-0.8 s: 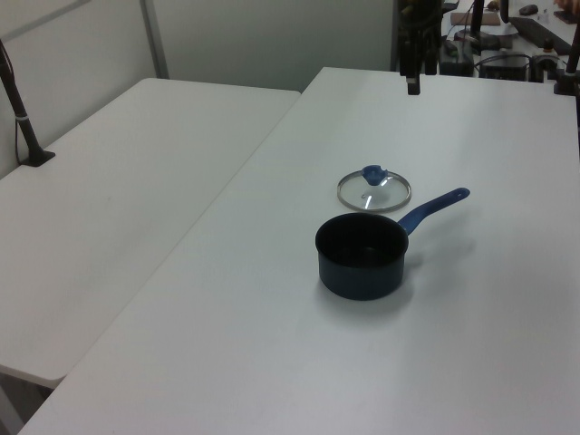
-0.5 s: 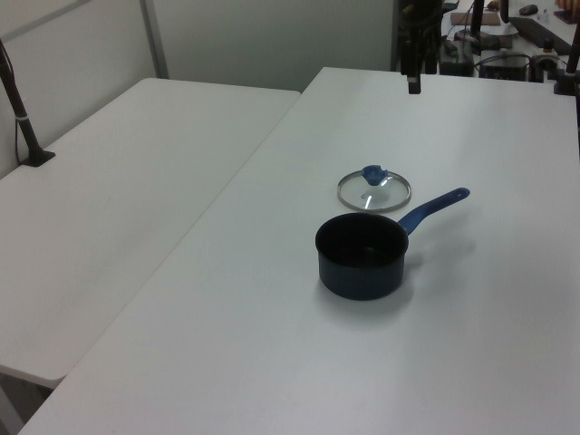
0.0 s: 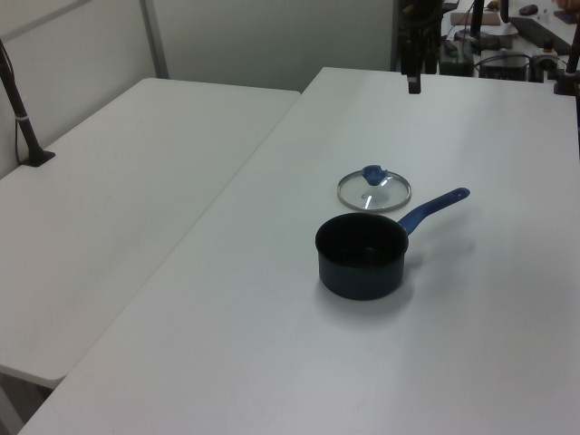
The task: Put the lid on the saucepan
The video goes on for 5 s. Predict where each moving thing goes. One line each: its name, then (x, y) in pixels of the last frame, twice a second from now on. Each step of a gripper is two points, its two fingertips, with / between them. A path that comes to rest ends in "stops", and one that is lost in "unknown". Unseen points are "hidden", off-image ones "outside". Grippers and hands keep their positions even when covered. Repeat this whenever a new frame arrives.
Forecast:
glass lid with blue knob: (374, 189) (374, 189) (374, 189) (374, 189) (372, 191) (372, 187) (376, 169) (373, 162) (363, 188) (360, 215) (362, 233)
gripper: (430, 75)/(415, 93) (416, 74)/(397, 90) (400, 113)/(375, 128) (389, 147)/(362, 163) (381, 171)/(357, 187) (378, 175)/(361, 186) (385, 155)/(367, 165) (381, 139)/(364, 149) (368, 167)/(350, 180) (366, 191)/(349, 207) (368, 212)/(352, 231)

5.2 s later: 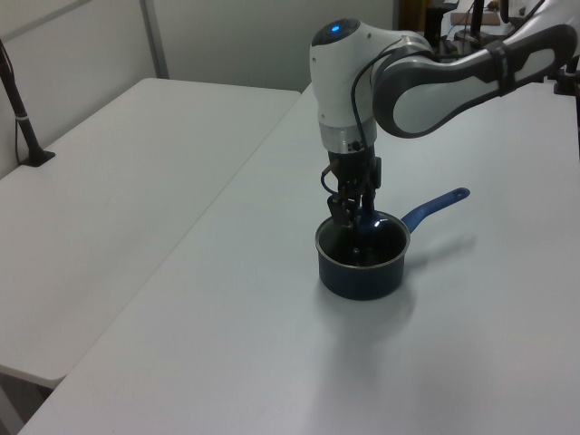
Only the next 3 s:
gripper: (368, 215)/(353, 233) (367, 215)/(352, 233) (368, 213)/(351, 233) (369, 200)/(344, 228) (378, 142)/(351, 165) (406, 95)/(387, 114) (428, 72)/(409, 89)

